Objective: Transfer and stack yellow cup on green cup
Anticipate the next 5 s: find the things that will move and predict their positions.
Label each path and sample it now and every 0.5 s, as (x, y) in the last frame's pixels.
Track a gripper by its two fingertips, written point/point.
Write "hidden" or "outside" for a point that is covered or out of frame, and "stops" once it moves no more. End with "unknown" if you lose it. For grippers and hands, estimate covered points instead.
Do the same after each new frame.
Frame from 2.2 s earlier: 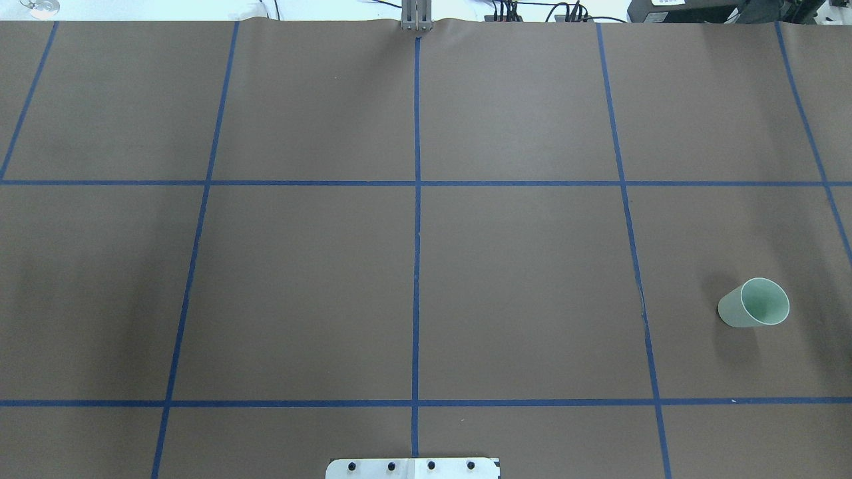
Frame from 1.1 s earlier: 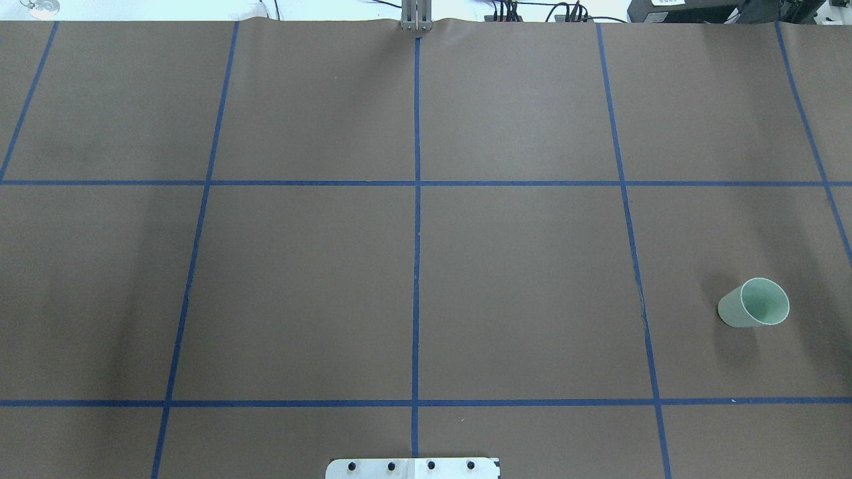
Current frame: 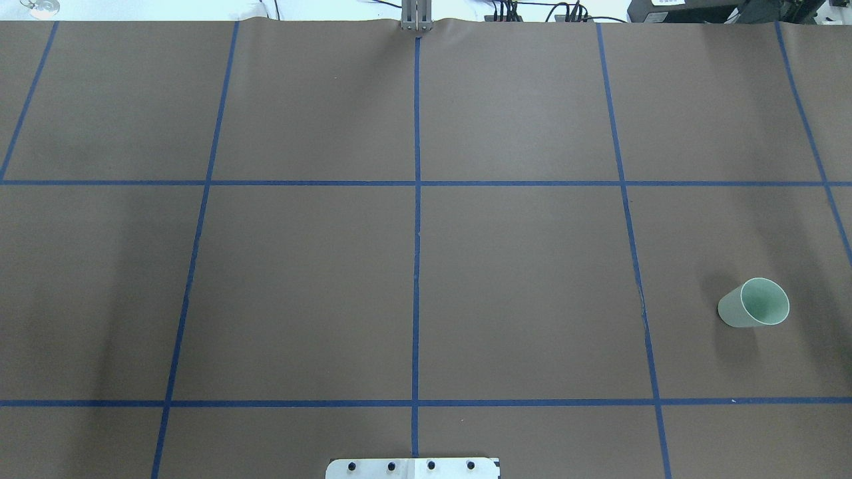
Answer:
robot's right gripper: outside outside outside outside (850, 199)/outside (842, 206)/outside (827, 213)/outside (821, 217)/outside (813, 224)/outside stops

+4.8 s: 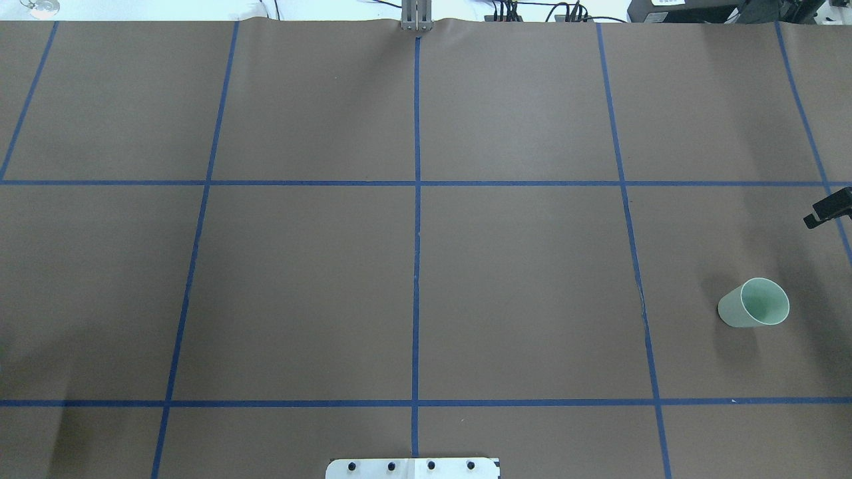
robot's left gripper: outside outside outside outside outside outside outside outside outside outside (77, 130)/(110, 115)
robot's right gripper: (809, 223)/(850, 217) (806, 225)/(847, 219) (802, 227)/(843, 220) (800, 228)/(840, 221) (800, 228)/(839, 222) (798, 227)/(838, 220) (794, 223)/(833, 217) (785, 214)/(823, 208) (772, 200)/(810, 195) (753, 182)/(791, 178) (720, 156)/(759, 152)

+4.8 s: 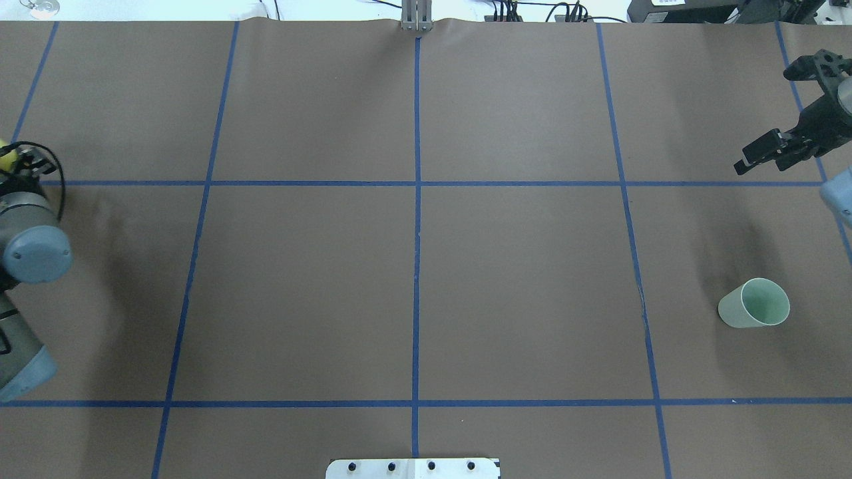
yellow cup: (3, 156) (147, 135) (285, 119) (365, 151) (431, 180) (441, 195) (453, 220) (462, 234) (467, 242) (472, 247) (473, 250)
robot's left gripper: outside/(19, 152) (154, 99)/(189, 90) (286, 127)/(319, 128) (377, 157)/(407, 171) (425, 177)/(449, 203) (437, 193)/(459, 221) (448, 214)/(469, 243) (456, 227)/(477, 257) (465, 239)/(485, 270) stops
robot's right gripper: (738, 171)/(777, 167) (695, 145)/(734, 141) (644, 125)/(685, 124) (604, 119)/(645, 120) (558, 134)/(602, 135) (520, 168)/(564, 168) (496, 198)/(539, 195) (485, 216)/(528, 211) (482, 229)/(525, 223) (481, 238)/(520, 232) (476, 249)/(513, 244)

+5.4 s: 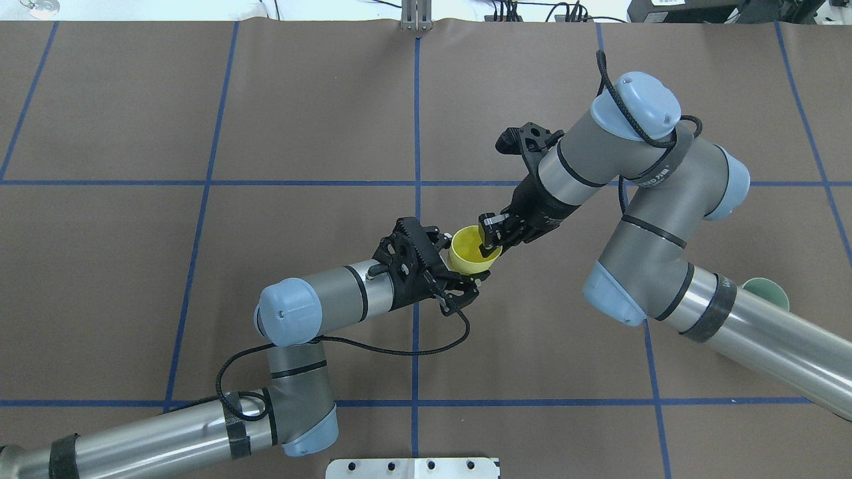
yellow cup: (473, 250) (476, 258) (506, 242) (582, 211) (730, 190) (803, 247) (801, 274) (791, 280) (785, 282) (781, 286) (773, 293)
robot's left gripper: (469, 242)/(489, 275) (471, 243)/(499, 289) (471, 247)/(499, 293) (458, 234)/(490, 278) (405, 185)/(446, 210) (356, 142)/(398, 156) (348, 137)/(390, 149) stops
robot's right gripper: (484, 252)/(496, 250) (489, 251)/(492, 251) (522, 236)/(524, 236) (617, 190)/(619, 190) (753, 190)/(755, 190) (831, 250)/(833, 251) (823, 276)/(826, 276) (813, 279)/(815, 280) (808, 281)/(810, 282) (808, 284)/(811, 284) (795, 282)/(814, 284)

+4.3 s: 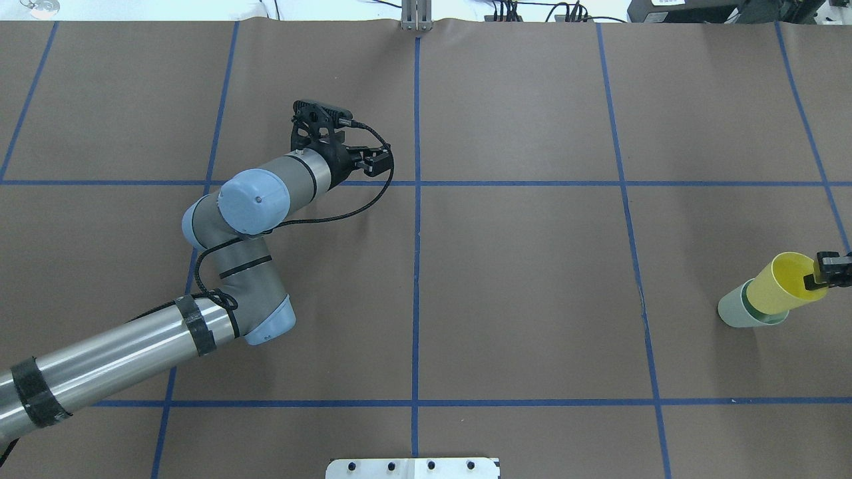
yellow cup: (784, 283) (775, 290) (767, 298) stops
robot's left gripper: (348, 137)/(389, 149) (348, 137)/(390, 149) (331, 132)/(373, 143) (241, 75)/(288, 83) (130, 20)/(183, 38) outside/(40, 19) outside outside outside outside outside
robot's right gripper: (808, 283)/(810, 283) (804, 284)/(811, 285) (782, 270)/(832, 275) (770, 218)/(824, 222) (759, 152)/(811, 161) (795, 113)/(847, 121) (821, 108)/outside (824, 118)/outside (817, 130)/outside (814, 134)/outside (809, 149)/outside

